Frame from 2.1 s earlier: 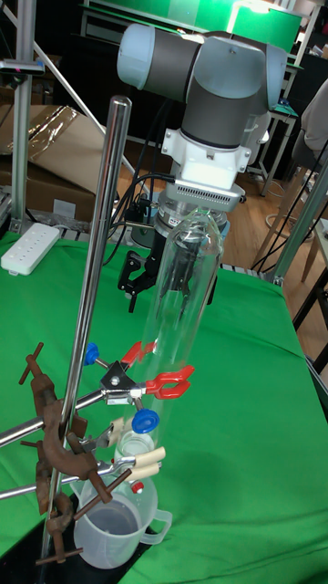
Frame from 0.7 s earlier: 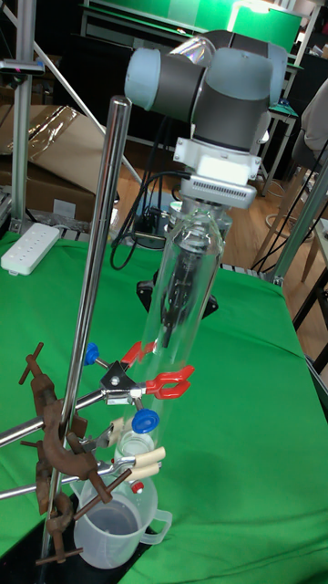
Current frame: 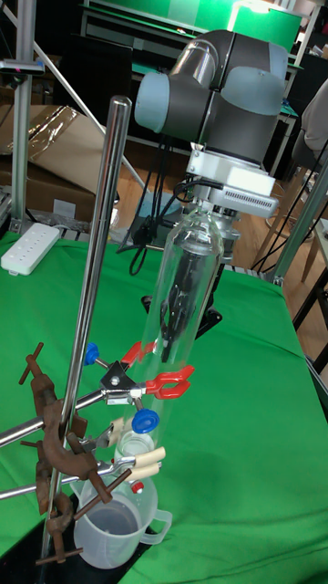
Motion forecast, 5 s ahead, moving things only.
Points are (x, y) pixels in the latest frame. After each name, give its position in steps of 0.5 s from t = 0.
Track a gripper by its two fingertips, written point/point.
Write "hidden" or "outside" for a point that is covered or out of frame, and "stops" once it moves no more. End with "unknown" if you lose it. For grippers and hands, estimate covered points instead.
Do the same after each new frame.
black two-finger gripper: (163, 361)/(168, 362) (160, 365)/(165, 366) (160, 365)/(165, 366) (159, 366)/(164, 367) (159, 369)/(163, 371) (161, 372)/(165, 373) (163, 372)/(168, 374) (161, 381)/(165, 383) (148, 402)/(153, 404) (146, 410)/(150, 412) (142, 419)/(147, 421)

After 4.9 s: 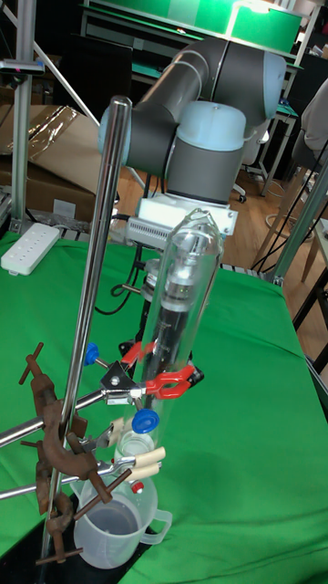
black two-finger gripper: (143, 417)/(148, 418) (146, 428)/(151, 429) (152, 438)/(157, 439) (158, 445)/(163, 446) (150, 442)/(155, 444) (149, 440)/(153, 442) (147, 450)/(151, 451) (145, 458)/(149, 460) (143, 459)/(148, 461) stops

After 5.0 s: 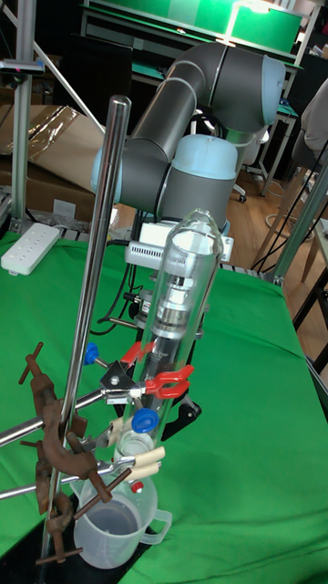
black two-finger gripper: (142, 461)/(147, 462) (141, 461)/(146, 463) (140, 462)/(144, 463) (139, 462)/(143, 464) (138, 463)/(142, 464) (137, 463)/(142, 465) (136, 465)/(141, 466) (135, 466)/(139, 467) (133, 468)/(137, 469) (131, 469)/(136, 470) (129, 470)/(134, 471)

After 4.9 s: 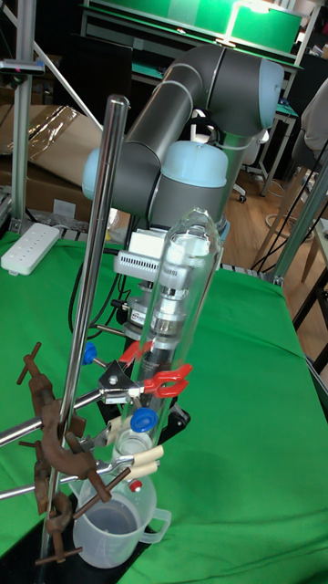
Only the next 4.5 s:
black two-finger gripper: (130, 470)/(134, 471) (129, 470)/(134, 472) (131, 467)/(135, 468) (135, 459)/(140, 460) (140, 449)/(144, 450) (147, 431)/(151, 433) (155, 405)/(160, 407) (157, 390)/(162, 392) (163, 369)/(168, 370) (172, 350)/(176, 352)

